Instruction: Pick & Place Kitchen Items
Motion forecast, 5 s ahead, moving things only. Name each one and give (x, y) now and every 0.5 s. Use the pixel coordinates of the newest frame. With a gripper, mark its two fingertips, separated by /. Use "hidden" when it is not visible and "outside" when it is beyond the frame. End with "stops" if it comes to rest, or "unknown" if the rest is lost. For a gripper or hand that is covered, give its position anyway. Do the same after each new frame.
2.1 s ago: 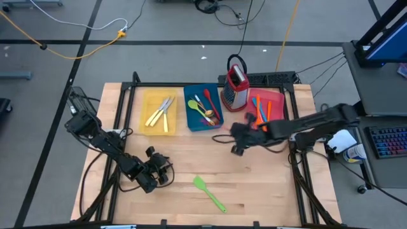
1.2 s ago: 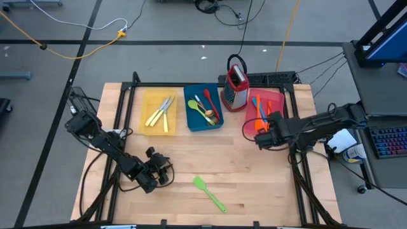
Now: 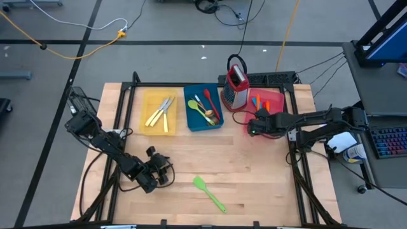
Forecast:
green spatula: (209, 193) (209, 193) (209, 193) (209, 193) (209, 193) (210, 193) (212, 193) (213, 192) (213, 190) (214, 186) (216, 181)
robot's left gripper: (170, 158)/(173, 164) (180, 165)/(181, 172) (192, 172)/(190, 180) (195, 176)/(191, 183) (199, 180)/(194, 186) (201, 178)/(197, 183) (203, 180)/(201, 182) (203, 181)/(203, 182) (202, 183)/(201, 184) (204, 181)/(204, 181) (207, 179)/(206, 179)
robot's right gripper: (260, 121)/(264, 119) (231, 124)/(234, 120) (223, 155)/(224, 149) (218, 183)/(217, 177) (206, 206)/(206, 199) (213, 208)/(215, 203) (215, 204)/(217, 199) (214, 201)/(216, 196) (207, 198)/(208, 191) (215, 190)/(216, 184) (217, 186)/(219, 180)

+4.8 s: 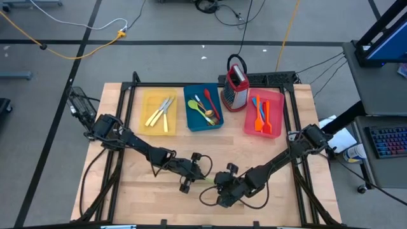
green spatula: (215, 183) (218, 180) (219, 179) (220, 178) (226, 166) (241, 137) (265, 115) (268, 107) (270, 111) stops
robot's left gripper: (205, 178)/(205, 179) (208, 176)/(207, 176) (208, 174)/(207, 177) (206, 171)/(206, 175) (200, 161)/(200, 165) (193, 162)/(193, 166) (193, 167)/(192, 171) (193, 167)/(193, 171) (194, 165)/(193, 169) (186, 151)/(186, 155) (165, 133)/(166, 137)
robot's right gripper: (215, 188)/(217, 182) (217, 186)/(218, 182) (218, 182)/(218, 182) (218, 183)/(218, 183) (222, 175)/(222, 175) (238, 136)/(238, 136) (267, 118)/(268, 118) (267, 108)/(267, 108) (266, 109)/(270, 108) (254, 111)/(257, 110) (244, 118)/(245, 117)

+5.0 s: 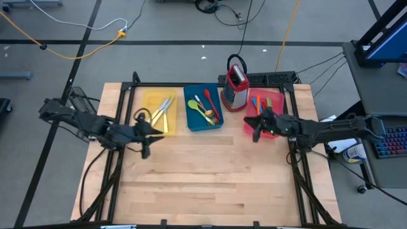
robot's left gripper: (165, 133)/(166, 137) (157, 135)/(157, 139) (154, 134)/(154, 138) (157, 142)/(156, 146) (158, 136)/(158, 140) stops
robot's right gripper: (244, 118)/(245, 117) (244, 144)/(244, 144) (252, 145)/(252, 144) (256, 145)/(256, 145) (258, 148)/(258, 148) stops

